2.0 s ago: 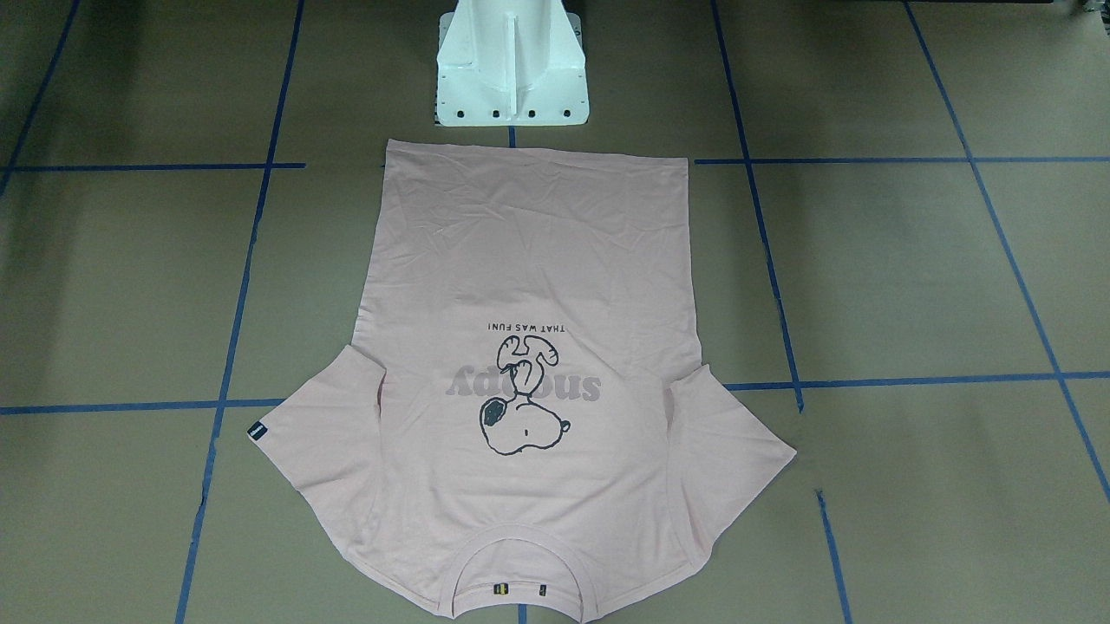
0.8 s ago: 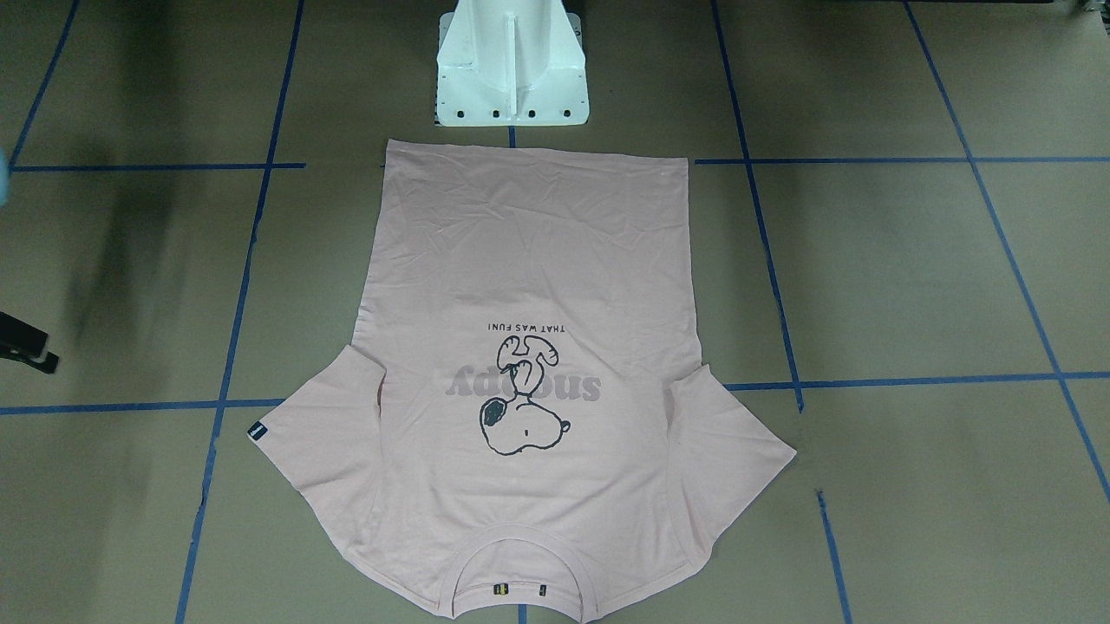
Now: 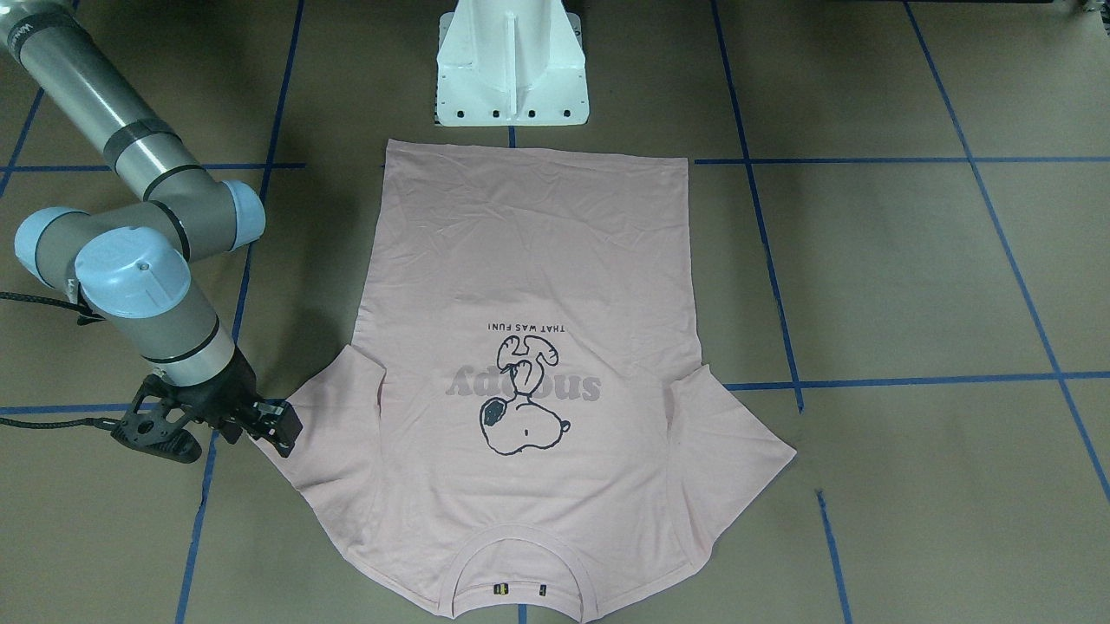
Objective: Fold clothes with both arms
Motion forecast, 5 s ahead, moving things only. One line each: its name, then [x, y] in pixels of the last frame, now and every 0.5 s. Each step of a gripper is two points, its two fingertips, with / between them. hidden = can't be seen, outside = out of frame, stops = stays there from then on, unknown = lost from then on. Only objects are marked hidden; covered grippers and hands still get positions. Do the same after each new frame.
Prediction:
robot's left gripper: outside outside outside outside outside outside outside outside outside [1093, 282]/[1034, 260] [891, 375]/[831, 362]
robot's right gripper: [288, 454]/[239, 442] [296, 457]/[248, 445] [286, 454]/[239, 441] [273, 448]/[230, 435] [267, 446]/[236, 437] [265, 437]/[263, 437] [314, 432]/[313, 432] [383, 462]/[381, 461] [401, 471]/[388, 466] [411, 450]/[353, 436] [334, 377]/[272, 367]

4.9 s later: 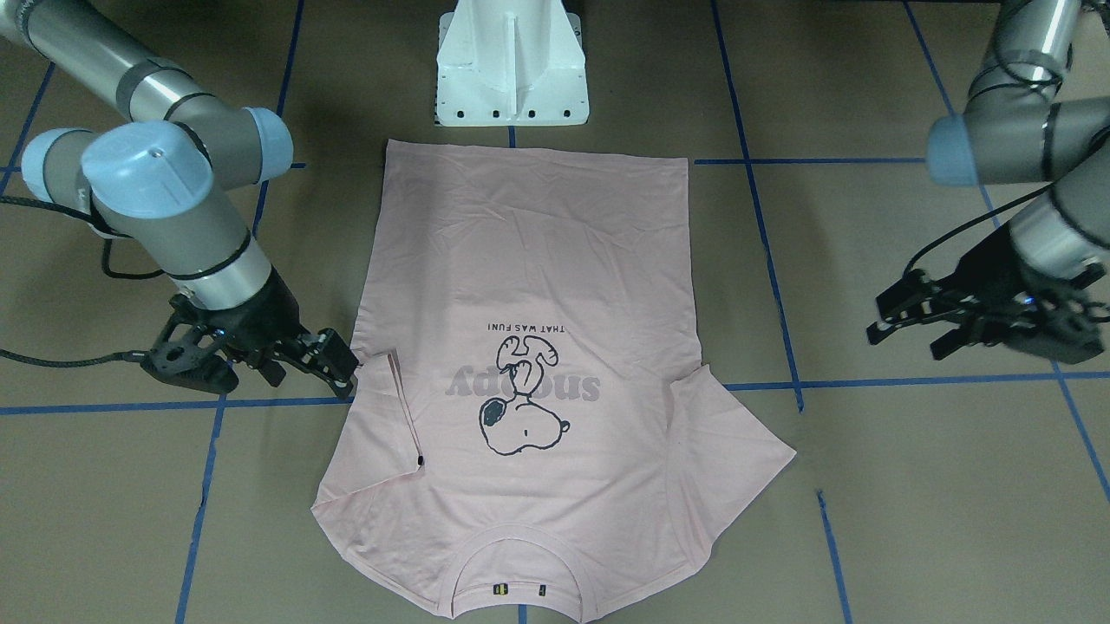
robot's left gripper: [928, 357]/[867, 342] [838, 435]/[782, 426] [817, 450]/[772, 444] [808, 448]/[769, 443] [803, 450]/[767, 446] [797, 452]/[772, 449] [760, 447]/[760, 446] [683, 432]/[683, 432] [655, 465]/[654, 465] [653, 427]/[615, 422] [687, 308]/[633, 296]
robot's right gripper: [346, 394]/[283, 383] [300, 338]/[240, 331] [289, 323]/[230, 317] [290, 322]/[230, 316] [288, 324]/[228, 317] [287, 325]/[227, 318] [287, 325]/[227, 318] [285, 325]/[225, 319] [285, 326]/[225, 319] [290, 326]/[231, 318] [357, 288]/[305, 277]

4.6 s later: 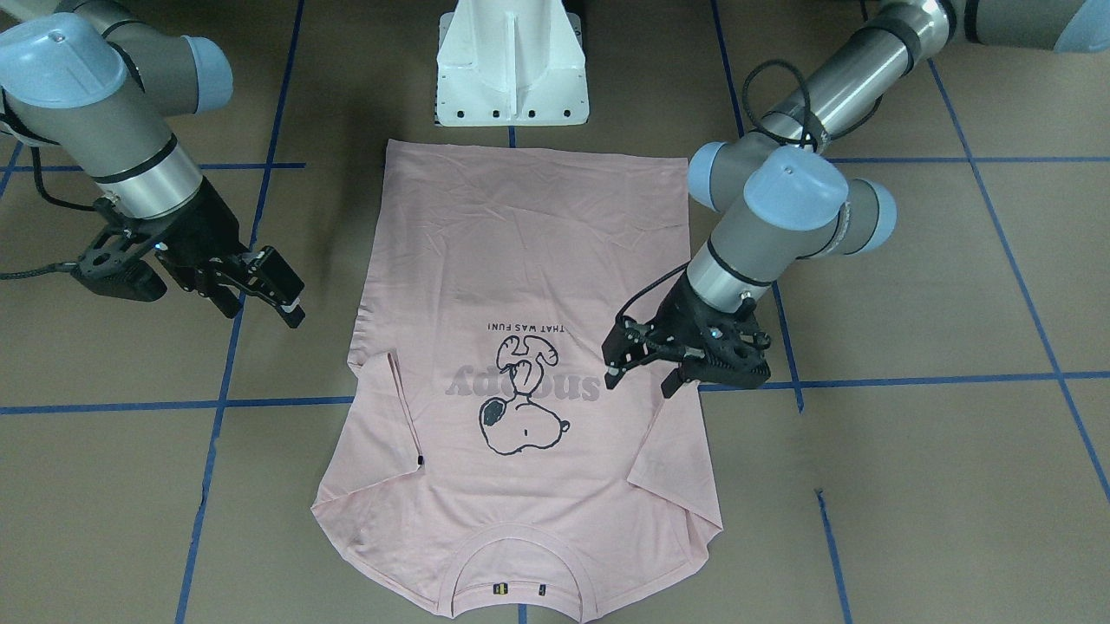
robot's left gripper: [658, 399]/[611, 391] [694, 288]/[640, 276] [706, 273]/[651, 263] [709, 277]/[653, 268] [709, 279]/[654, 270] [711, 280]/[654, 271] [691, 261]/[636, 255] [672, 195]/[621, 193] [683, 167]/[638, 174] [693, 160]/[656, 170] [695, 165]/[665, 174]
robot's right gripper: [298, 324]/[239, 316] [376, 265]/[326, 254] [411, 175]/[369, 161] [413, 156]/[379, 138] [409, 157]/[378, 139] [402, 153]/[388, 145] [395, 148]/[395, 148] [397, 142]/[396, 142] stops

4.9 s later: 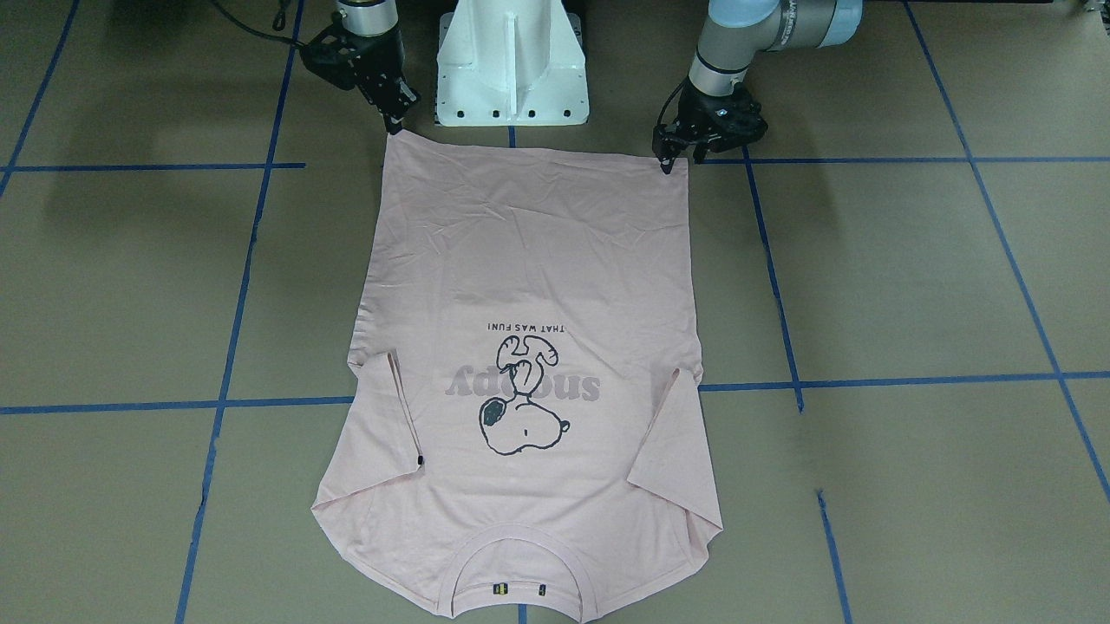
pink Snoopy T-shirt: [525, 387] [524, 378] [523, 369] [523, 365] [525, 377] [527, 390] [529, 406] [531, 417] stops
robot's left gripper: [695, 164]/[664, 173] [683, 168]/[675, 171] [663, 149]/[662, 149] [624, 102]/[624, 103] [628, 114]/[627, 114] [665, 240]/[664, 240] [705, 305]/[704, 306] [722, 317]/[721, 317] [734, 371]/[733, 372] [734, 436]/[733, 437] [736, 457]/[735, 458]
robot's right gripper: [396, 135]/[395, 135] [397, 134]/[396, 134] [392, 135]/[392, 135] [364, 123]/[364, 123] [357, 150]/[356, 150] [365, 257]/[364, 256] [307, 346]/[307, 345] [310, 383]/[309, 382] [337, 442]/[336, 441] [343, 485]/[342, 485] [339, 491]/[339, 491]

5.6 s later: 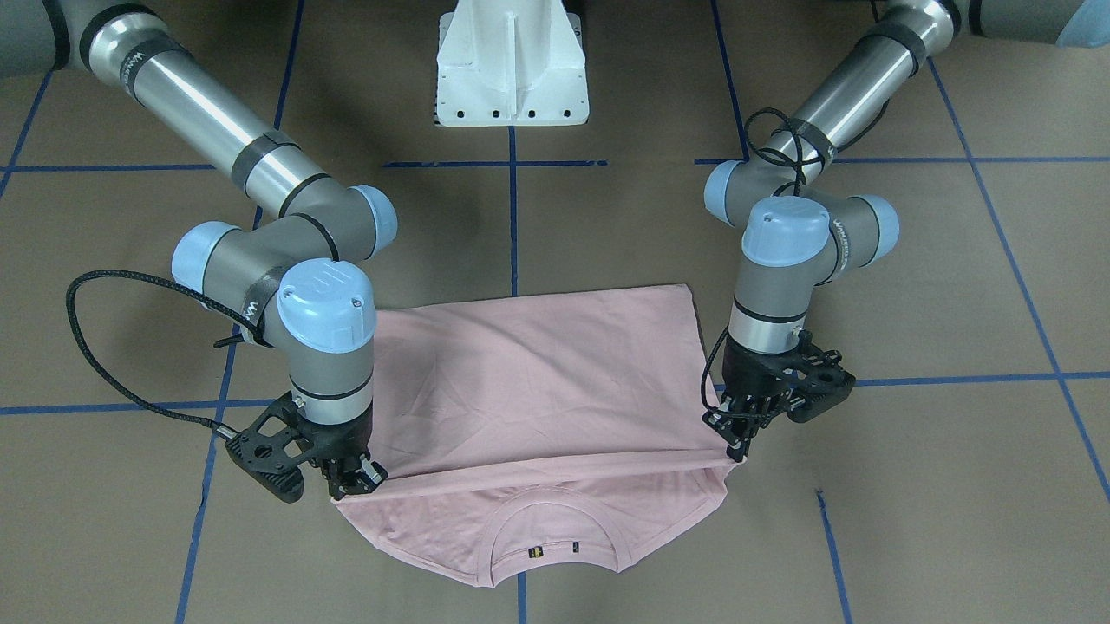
pink Snoopy T-shirt: [532, 426] [532, 426] [532, 426] [532, 426] [532, 426] [532, 426] [523, 417] [495, 361] [462, 290] [456, 279] [456, 279]
robot's left gripper: [736, 459]/[735, 459] [746, 460]/[733, 467] [761, 458]/[741, 469] [767, 452]/[746, 463] [763, 451]/[743, 462] [763, 451]/[743, 462] [761, 451]/[740, 462] [756, 450]/[735, 460] [714, 405]/[692, 413] [653, 293]/[620, 298] [651, 234]/[614, 249]
robot's right gripper: [342, 497]/[340, 496] [358, 516]/[340, 504] [369, 469]/[322, 440] [388, 346]/[343, 326] [383, 330]/[353, 314] [367, 327]/[359, 323] [354, 307]/[353, 307] [366, 219]/[365, 218] [387, 101]/[384, 100] [400, 107]/[365, 89] [367, 191]/[321, 174]

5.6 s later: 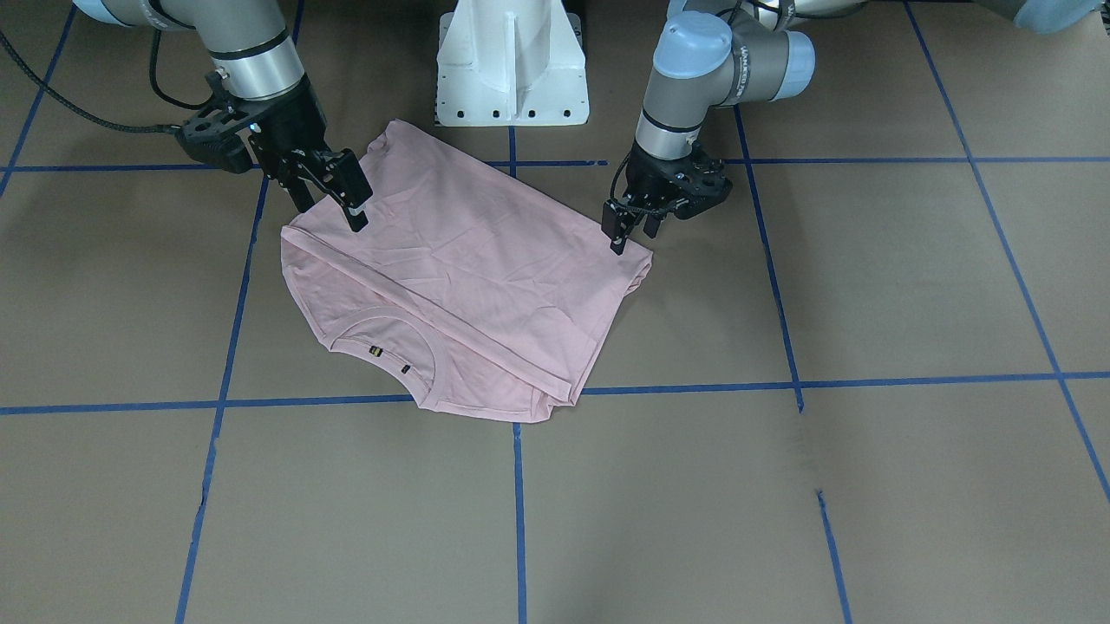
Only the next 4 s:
pink Snoopy T-shirt: [456, 279] [456, 279] [456, 279] [456, 279] [483, 304] [508, 328] [523, 352] [537, 375] [546, 390]
robot's left gripper: [647, 238]/[616, 253] [653, 248]/[622, 263] [652, 254]/[627, 266] [647, 261]/[639, 265] [669, 292]/[668, 292] [672, 426]/[671, 426] [688, 516]/[686, 517] [735, 519]/[701, 530] [754, 491]/[714, 500]
robot's right gripper: [361, 229]/[311, 213] [361, 231]/[311, 214] [361, 232]/[311, 214] [362, 231]/[312, 214] [363, 231]/[313, 214] [387, 230]/[337, 217] [393, 231]/[343, 218] [417, 236]/[366, 222] [467, 246]/[421, 229]

